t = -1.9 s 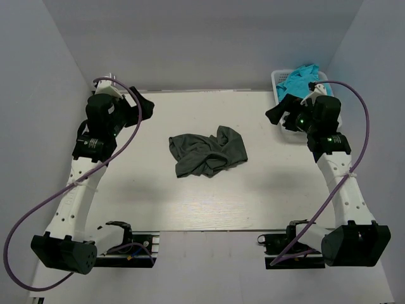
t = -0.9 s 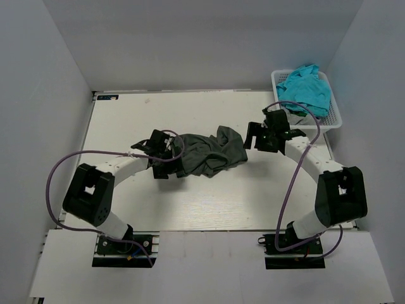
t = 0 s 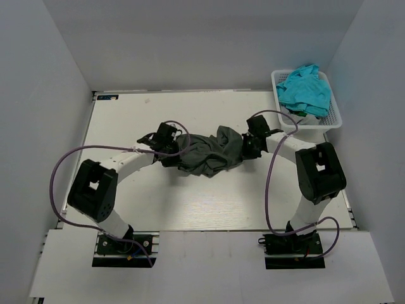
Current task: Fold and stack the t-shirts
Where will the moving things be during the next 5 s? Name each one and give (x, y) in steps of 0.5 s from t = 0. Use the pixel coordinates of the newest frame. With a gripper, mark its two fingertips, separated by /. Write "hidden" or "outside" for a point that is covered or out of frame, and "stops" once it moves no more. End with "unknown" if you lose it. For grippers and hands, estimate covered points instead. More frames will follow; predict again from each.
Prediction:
dark grey-green t-shirt: (208, 153) (209, 125) (210, 134) (211, 164) (212, 184) (214, 184) (214, 184) (206, 171) (199, 152) stops
robot's left gripper: (180, 164)/(180, 164) (152, 93)/(152, 93) (89, 83)/(89, 83) (122, 65)/(122, 65) (150, 123)/(166, 119) (153, 124)/(173, 118) (156, 159)/(175, 153) (146, 144)/(163, 139) (150, 116)/(167, 113) (137, 125)/(156, 118) (136, 211)/(156, 201)
robot's right gripper: (243, 158)/(243, 158) (273, 88)/(273, 88) (331, 77)/(331, 77) (290, 86)/(290, 86) (240, 125)/(255, 127) (242, 127)/(261, 129) (242, 156)/(260, 158) (241, 123)/(258, 126) (241, 108)/(256, 112) (246, 106)/(264, 110) (256, 156)/(274, 163)

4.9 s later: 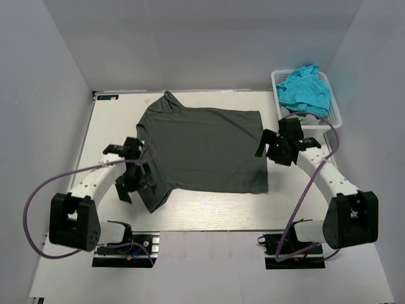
dark grey-green t-shirt: (198, 151) (198, 151) (198, 151) (198, 149) (199, 147) (199, 138) (199, 135) stops
robot's left gripper: (132, 202)/(153, 193) (148, 209)/(157, 204) (156, 209)/(156, 209) (156, 201)/(156, 201) (161, 172)/(161, 172) (159, 142)/(159, 142) (149, 130)/(166, 123) (145, 141)/(163, 133) (159, 144)/(175, 136) (163, 132)/(178, 124) (164, 111)/(179, 105)
robot's right gripper: (257, 154)/(275, 161) (254, 161)/(272, 169) (256, 183)/(272, 191) (262, 191)/(262, 191) (258, 170)/(258, 170) (255, 145)/(255, 145) (250, 127)/(263, 133) (245, 140)/(262, 146) (239, 140)/(255, 146) stops

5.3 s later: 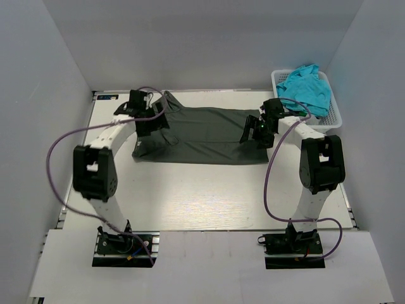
dark grey-green t-shirt: (199, 134) (199, 134) (196, 148) (195, 167) (195, 167) (195, 167) (195, 167) (195, 167) (195, 168) (196, 171) (197, 176)
robot's left gripper: (151, 134)/(169, 127) (146, 155)/(162, 146) (138, 176)/(154, 164) (133, 165)/(150, 152) (143, 123)/(158, 114) (156, 122)/(159, 120) (156, 122)/(156, 122) (155, 124)/(155, 124) (151, 129)/(151, 129) (145, 152)/(145, 152) (143, 181)/(143, 181)
robot's right gripper: (241, 142)/(257, 147) (241, 149)/(257, 154) (244, 158)/(259, 164) (243, 156)/(260, 161) (241, 125)/(257, 131) (246, 120)/(263, 125) (247, 123)/(263, 127) (248, 129)/(255, 131) (250, 133)/(250, 133) (254, 135)/(254, 135) (257, 144)/(257, 144)

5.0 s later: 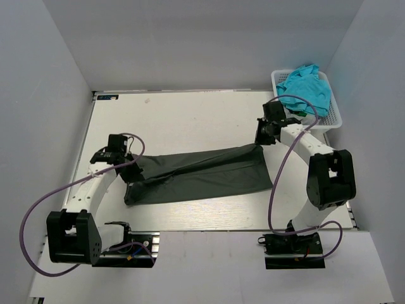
dark grey-green t-shirt: (197, 176) (197, 177) (198, 178) (198, 172) (199, 155) (201, 150) (203, 151) (203, 151) (203, 151) (203, 151) (203, 147)
robot's left gripper: (143, 179)/(143, 179) (136, 194)/(154, 181) (146, 172)/(162, 161) (149, 176)/(163, 163) (175, 110)/(185, 99) (204, 100)/(212, 92) (188, 71)/(201, 63) (174, 173)/(191, 165) (176, 209)/(194, 206) (182, 209)/(193, 209) (189, 207)/(189, 207)
robot's right gripper: (257, 143)/(257, 143) (256, 160)/(274, 164) (236, 147)/(252, 151) (239, 165)/(256, 169) (220, 199)/(235, 194) (212, 199)/(224, 192) (213, 186)/(230, 183) (221, 196)/(239, 194) (220, 200)/(238, 199) (220, 203)/(237, 202) (227, 203)/(228, 203)

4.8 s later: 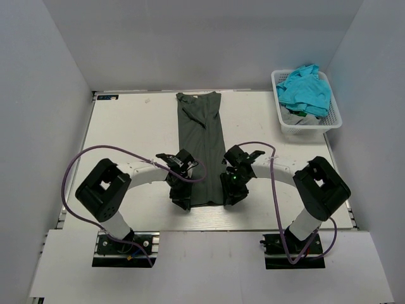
dark grey-green t-shirt: (203, 151) (202, 143) (201, 134) (201, 130) (201, 129) (201, 129) (201, 129) (201, 129) (201, 129) (202, 138) (205, 158)
robot's left gripper: (187, 208)/(190, 208) (193, 194)/(193, 194) (193, 164)/(193, 164) (188, 137)/(188, 137) (186, 137)/(186, 137) (170, 120)/(185, 111) (167, 149)/(183, 141) (176, 165)/(191, 158) (184, 164)/(187, 163) (185, 169)/(185, 169) (182, 183)/(182, 183)
robot's right gripper: (224, 204)/(231, 204) (224, 190)/(224, 190) (217, 153)/(217, 153) (218, 133)/(218, 133) (215, 134)/(215, 134) (206, 108)/(221, 115) (213, 138)/(229, 142) (217, 156)/(233, 160) (219, 158)/(223, 159) (223, 163)/(223, 163) (233, 183)/(233, 183)

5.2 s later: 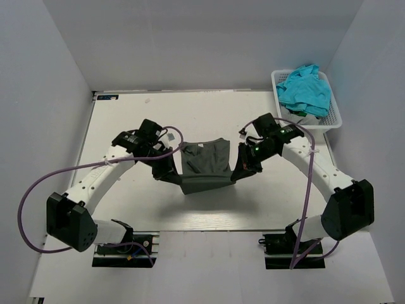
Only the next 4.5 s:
dark grey-green t-shirt: (206, 167) (207, 167) (207, 164) (206, 161) (206, 160) (206, 160) (205, 160) (203, 160) (200, 157) (194, 153)
robot's left gripper: (181, 182)/(181, 182) (181, 165)/(181, 165) (182, 151)/(182, 151) (177, 143)/(185, 140) (174, 135)/(190, 127) (190, 136)/(204, 128) (188, 147)/(202, 138) (178, 137)/(195, 131) (175, 161)/(188, 158) (180, 156)/(180, 156)
robot's right gripper: (232, 179)/(232, 179) (230, 165)/(230, 165) (227, 150)/(227, 150) (223, 140)/(226, 141) (222, 131)/(236, 138) (210, 126)/(221, 132) (214, 132)/(223, 141) (220, 120)/(232, 124) (233, 150)/(248, 154) (239, 152)/(255, 155)

